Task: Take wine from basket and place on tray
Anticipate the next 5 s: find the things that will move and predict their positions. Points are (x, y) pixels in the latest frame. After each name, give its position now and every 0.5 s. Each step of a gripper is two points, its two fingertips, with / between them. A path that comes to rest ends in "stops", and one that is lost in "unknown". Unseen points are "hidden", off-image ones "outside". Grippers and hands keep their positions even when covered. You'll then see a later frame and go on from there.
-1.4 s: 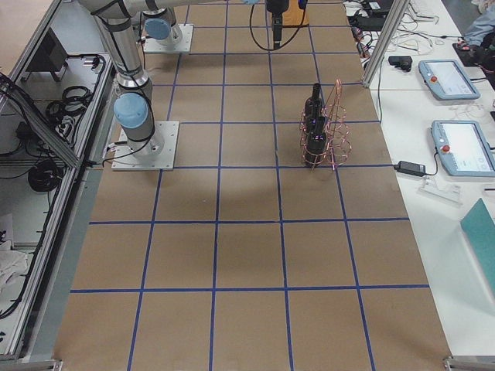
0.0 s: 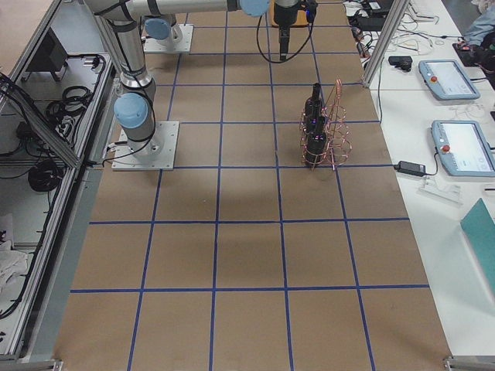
dark wine bottle: (315, 128) (315, 128) (315, 128) (315, 128) (315, 128) (314, 124) (313, 111) (295, 95) (278, 85) (261, 74) (250, 66)
robot's right gripper: (282, 44)/(282, 59) (302, 69)/(303, 85) (314, 89)/(316, 105) (313, 98)/(316, 113) (312, 106)/(314, 116) (314, 108)/(315, 114) (316, 95)/(317, 101) (296, 71)/(296, 77) (266, 65)/(266, 70) (254, 53)/(253, 57) (248, 39)/(246, 43)

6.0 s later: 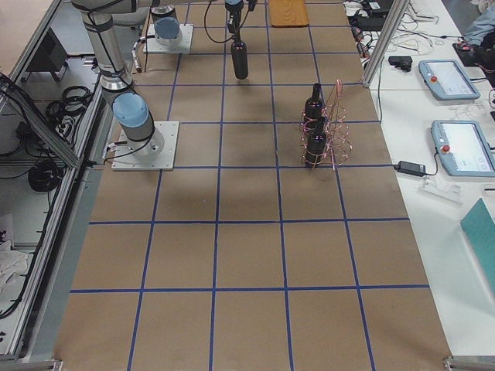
dark wine bottle: (239, 56) (240, 60) (241, 62) (241, 62) (241, 62) (241, 62) (241, 62) (241, 62) (244, 57) (247, 52) (251, 48)
robot's left gripper: outside outside outside outside outside (251, 6)/(249, 16) (245, 22)/(243, 33) (245, 33)/(242, 44) (244, 38)/(242, 45) (246, 38)/(244, 42) (257, 21)/(256, 25)
robot's right gripper: (237, 35)/(235, 39) (238, 32)/(234, 40) (242, 25)/(239, 37) (257, 23)/(255, 37) (264, 33)/(265, 48) (266, 41)/(267, 55) (257, 44)/(257, 58) (256, 39)/(255, 53) (282, 45)/(282, 60) (285, 38)/(285, 54) (283, 34)/(283, 49)

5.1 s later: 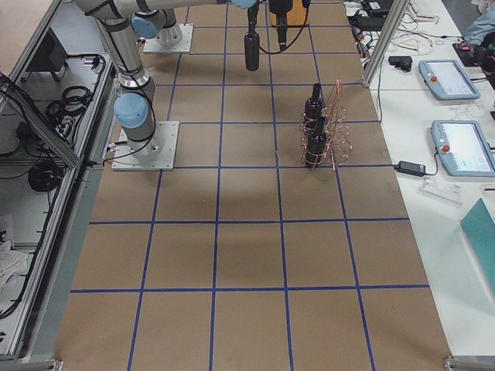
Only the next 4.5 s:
dark wine bottle: (251, 47) (273, 18) (282, 7) (288, 0) stops
robot's left gripper: (259, 18)/(257, 22) outside outside outside outside outside outside outside outside outside
robot's right gripper: (282, 34)/(282, 49) (277, 32)/(277, 47) (269, 24)/(270, 39) stops

